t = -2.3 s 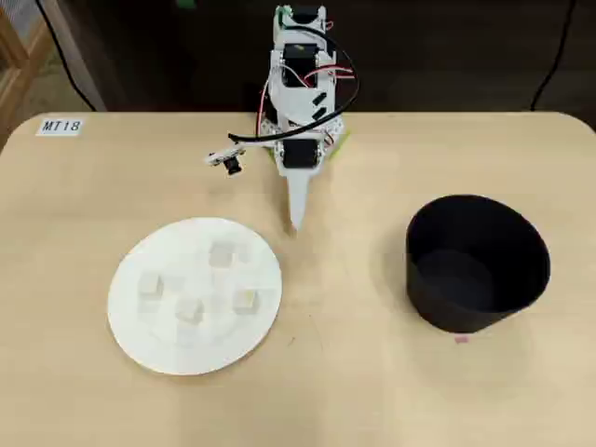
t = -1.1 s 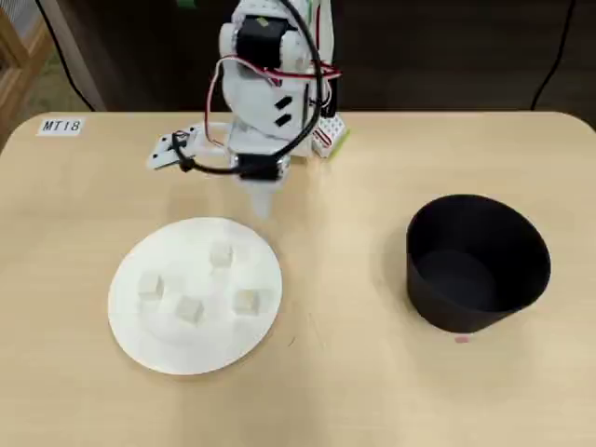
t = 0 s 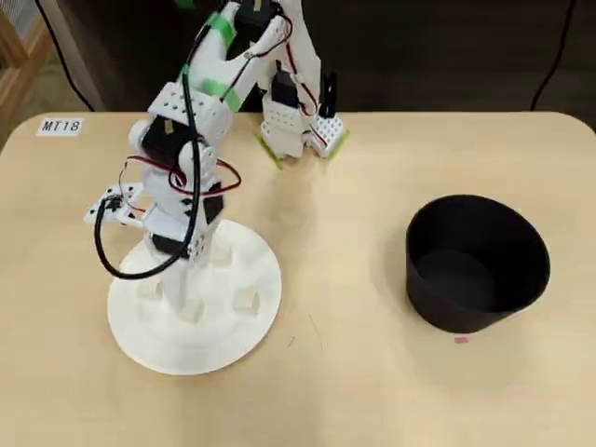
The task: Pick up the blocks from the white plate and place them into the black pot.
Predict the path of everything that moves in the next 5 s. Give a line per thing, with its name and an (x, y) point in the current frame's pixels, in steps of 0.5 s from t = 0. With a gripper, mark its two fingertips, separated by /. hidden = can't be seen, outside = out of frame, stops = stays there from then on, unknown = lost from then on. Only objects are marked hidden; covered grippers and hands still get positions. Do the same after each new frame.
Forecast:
white cube: (189, 310) (189, 310) (189, 310) (258, 279) (345, 241) (432, 202) (481, 221) (469, 298) stops
gripper: (201, 266)/(180, 304) (198, 286)/(176, 324) (195, 301)/(177, 326) (191, 313)/(182, 324) (189, 298)/(180, 308) (420, 216)/(434, 217) (478, 229)/(501, 229) (423, 245)/(425, 245) (204, 227)/(204, 227) (153, 240)/(153, 240) (139, 256)/(130, 286)

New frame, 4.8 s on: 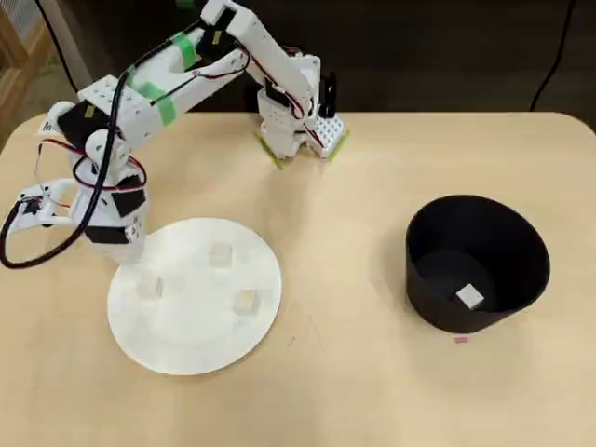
white cube: (150, 286) (150, 286) (150, 286) (240, 262) (331, 238) (421, 214) (456, 233) (459, 265) (439, 282) stops
gripper: (138, 254)/(135, 264) (146, 259)/(136, 297) (155, 263)/(146, 303) (159, 272)/(155, 285) (150, 278)/(144, 290) (418, 216)/(428, 222) (479, 227)/(493, 231) (468, 244)/(504, 256) (298, 238)/(298, 238) (224, 215)/(224, 215) (222, 230)/(217, 248)

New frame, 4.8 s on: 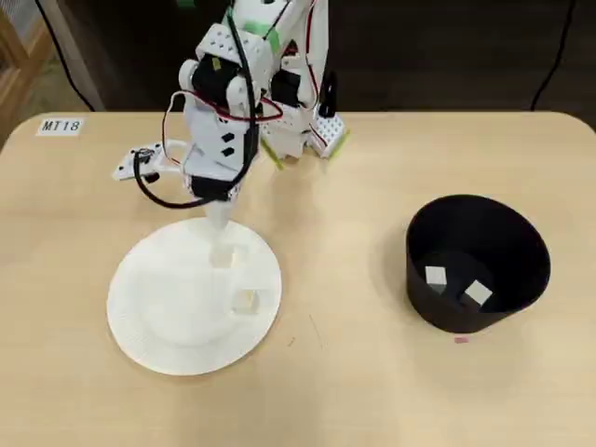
white cube: (476, 295) (476, 295) (476, 295) (476, 295) (476, 295) (476, 295) (476, 295) (476, 295) (490, 285) stops
white cube: (221, 255) (221, 255) (221, 255) (221, 255) (282, 232) (364, 215) (465, 250) (470, 306) stops
gripper: (219, 226)/(219, 227) (221, 233)/(217, 262) (227, 226)/(224, 263) (221, 244)/(219, 257) (207, 253)/(202, 263) (378, 218)/(384, 220) (464, 253)/(479, 257) (462, 260)/(508, 278) (377, 252)/(377, 252) (238, 256)/(238, 256) (258, 281)/(258, 282)

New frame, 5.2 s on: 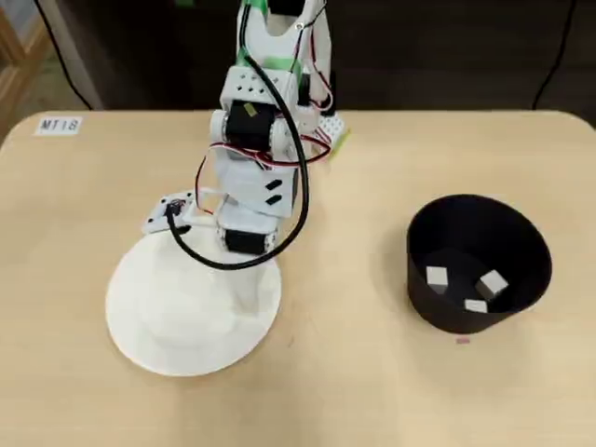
white cube: (474, 308) (474, 308) (474, 308) (474, 308) (474, 308) (474, 308) (474, 308) (474, 308) (470, 308) (462, 306) (456, 305)
white cube: (245, 301) (245, 301) (245, 301) (243, 301) (253, 295) (342, 259) (466, 238) (473, 240) (478, 252) (480, 285) (481, 305)
gripper: (258, 280)/(251, 301) (249, 271)/(237, 305) (253, 280)/(240, 320) (248, 290)/(242, 307) (239, 304)/(235, 316) (346, 269)/(350, 270) (459, 252)/(470, 252) (475, 245)/(487, 244) (472, 242)/(513, 239) (404, 249)/(404, 249) (286, 222)/(286, 222)

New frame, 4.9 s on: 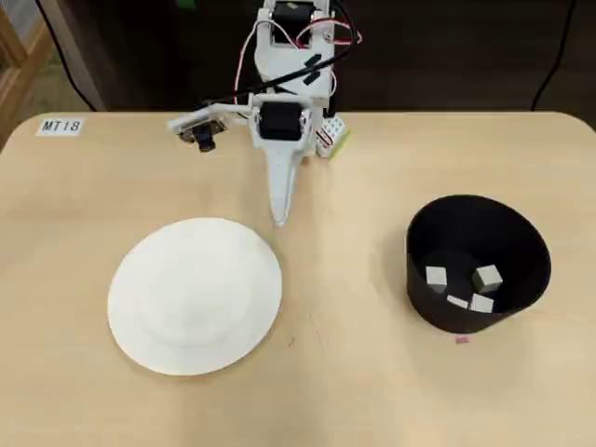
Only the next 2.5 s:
gripper: (280, 224)/(280, 224) (289, 219)/(289, 219) (293, 228)/(293, 228) stops

